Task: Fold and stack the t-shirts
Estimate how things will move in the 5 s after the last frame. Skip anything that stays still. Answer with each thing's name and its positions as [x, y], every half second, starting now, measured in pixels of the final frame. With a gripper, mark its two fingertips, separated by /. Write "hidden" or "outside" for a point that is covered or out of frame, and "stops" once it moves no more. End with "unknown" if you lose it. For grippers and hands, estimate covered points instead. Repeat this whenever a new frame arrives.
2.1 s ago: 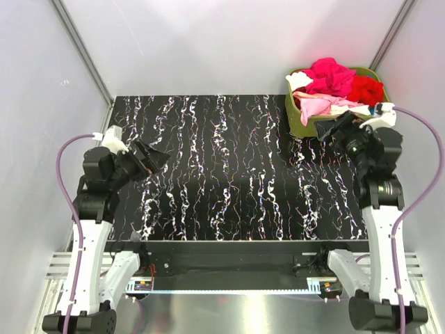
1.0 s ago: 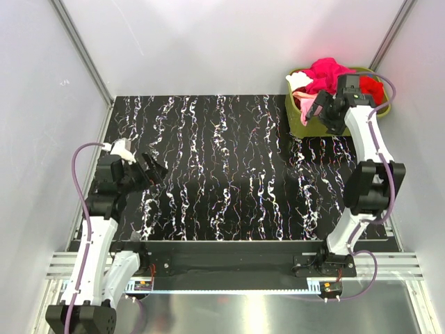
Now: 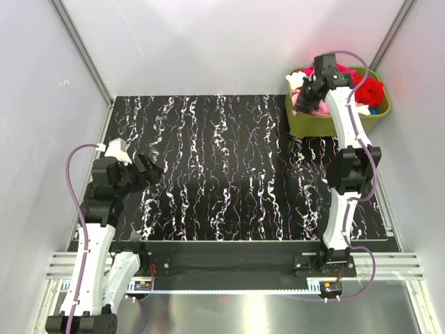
pink t-shirt: [317, 104] [306, 89] [273, 121] [237, 187] [252, 202] [252, 202] [252, 202] [252, 202] [252, 202] [260, 197] [276, 187]
robot's left gripper: [140, 177]/[162, 169] [140, 176]/[162, 168] [140, 176]/[161, 168] [141, 176]/[162, 169] [161, 186]/[183, 183] [137, 182]/[164, 178] [127, 185]/[154, 179] [127, 185]/[154, 179] [127, 185]/[154, 179] [135, 185]/[161, 181] [179, 202]/[200, 203]
robot's right gripper: [295, 109]/[295, 109] [252, 52]/[252, 52] [282, 30]/[282, 30] [287, 100]/[287, 100] [298, 150]/[316, 165] [210, 221]/[234, 216] [196, 251]/[217, 242] [205, 246]/[216, 241] [214, 238]/[214, 238] [234, 194]/[234, 194] [299, 140]/[299, 140]

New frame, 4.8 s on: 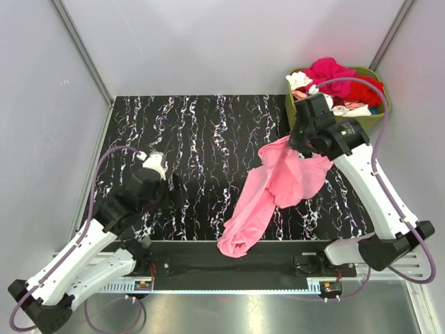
pink t-shirt: [274, 189] [279, 183] [286, 178] [288, 177] [288, 178] [279, 175] [250, 159] [246, 179] [202, 167] [197, 174] [195, 177]
robot's left gripper: [164, 194]/[187, 194] [207, 219]/[227, 225] [224, 218]/[236, 222] [233, 230]/[246, 236] [238, 236]/[240, 237] [223, 218]/[223, 218] [143, 156]/[143, 156] [95, 123]/[95, 123] [118, 107]/[118, 107] [123, 125]/[147, 120] [130, 165]/[153, 158]
robot's right gripper: [292, 144]/[292, 144] [305, 126]/[305, 126] [307, 119]/[307, 119] [320, 118]/[320, 118] [317, 123]/[317, 123] [317, 122]/[317, 122] [333, 103]/[333, 103] [364, 92]/[364, 92] [263, 82]/[275, 87] [270, 77]/[288, 87] [233, 148]/[251, 151]

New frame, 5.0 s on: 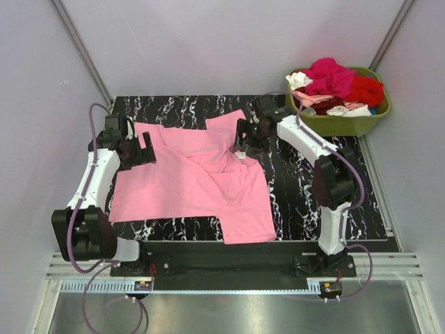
pink t-shirt: [195, 177] [196, 176] [202, 177] [212, 181] [213, 182] [213, 182] [214, 182] [215, 178] stops
robot's left gripper: [131, 167]/[154, 160] [136, 174]/[158, 166] [135, 178]/[157, 169] [138, 185]/[160, 177] [138, 177]/[161, 172] [137, 178]/[161, 172] [137, 177]/[160, 172] [135, 177]/[158, 171] [133, 178]/[157, 171] [146, 172]/[168, 164] [161, 163]/[180, 155]
robot's right gripper: [233, 151]/[250, 155] [234, 165]/[244, 168] [267, 181]/[277, 187] [267, 129]/[283, 137] [259, 125]/[275, 130] [262, 134]/[265, 135] [244, 128]/[244, 128] [247, 105]/[247, 105] [251, 92]/[271, 95] [246, 111]/[267, 116] [247, 150]/[266, 155]

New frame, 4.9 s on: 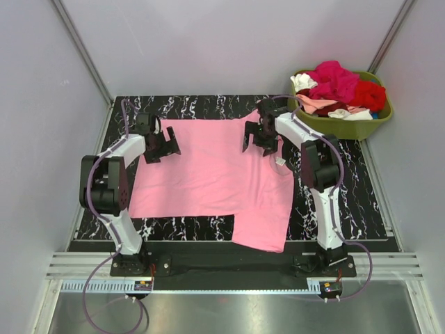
pink t-shirt: [216, 175] [224, 179] [223, 169] [223, 166] [224, 165] [221, 161] stops
robot's left gripper: [160, 160]/[179, 152] [170, 176]/[188, 167] [150, 157]/[167, 145] [150, 145]/[168, 136] [161, 167]/[180, 158] [158, 142]/[176, 134] [136, 152]/[157, 142] [143, 189]/[161, 177] [138, 192]/[156, 178] [143, 215]/[156, 198] [136, 212]/[146, 198]
robot's right gripper: [245, 151]/[264, 155] [262, 160]/[281, 167] [246, 129]/[264, 135] [253, 136]/[271, 144] [271, 148]/[292, 155] [272, 168]/[293, 175] [282, 191]/[302, 203] [274, 224]/[287, 231] [276, 230]/[276, 230] [289, 213]/[289, 213] [289, 218]/[289, 218]

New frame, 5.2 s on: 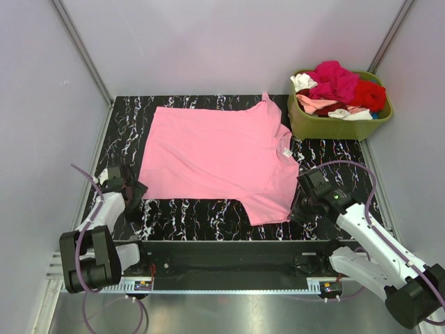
pink t-shirt: [221, 158] [222, 159] [224, 164] [225, 166] [224, 158] [225, 155] [225, 154] [225, 154] [224, 155] [226, 165] [228, 170]
robot's left gripper: [135, 205]/[144, 192] [139, 192]/[139, 192] [139, 191]/[139, 191] [138, 184]/[138, 184] [142, 168]/[142, 168] [143, 162]/[148, 159] [134, 170]/[149, 159] [144, 194]/[157, 182] [149, 183]/[149, 183] [140, 184]/[142, 182] [126, 187]/[145, 174]
robot's right gripper: [290, 218]/[290, 218] [291, 219]/[291, 219] [298, 223]/[298, 223] [295, 206]/[295, 206] [289, 152]/[289, 152] [282, 141]/[287, 143] [286, 148]/[307, 157] [287, 175]/[305, 186] [296, 186]/[297, 187] [303, 190]/[303, 190] [297, 180]/[309, 189]

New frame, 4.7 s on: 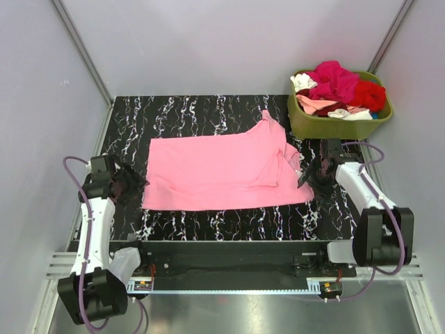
robot's left gripper: [136, 195]/[147, 182] [127, 188]/[146, 175] [127, 186]/[146, 174] [127, 186]/[146, 174] [126, 186]/[146, 174] [126, 186]/[146, 174] [126, 186]/[146, 173] [126, 186]/[147, 173] [126, 187]/[147, 174] [129, 187]/[149, 173] [134, 153]/[148, 141]
robot's right gripper: [300, 187]/[314, 198] [283, 180]/[293, 186] [273, 180]/[279, 183] [268, 173]/[268, 173] [247, 156]/[252, 158] [238, 122]/[257, 126] [257, 117]/[276, 120] [260, 114]/[274, 116] [265, 117]/[265, 117] [262, 105]/[262, 105] [261, 132]/[261, 132]

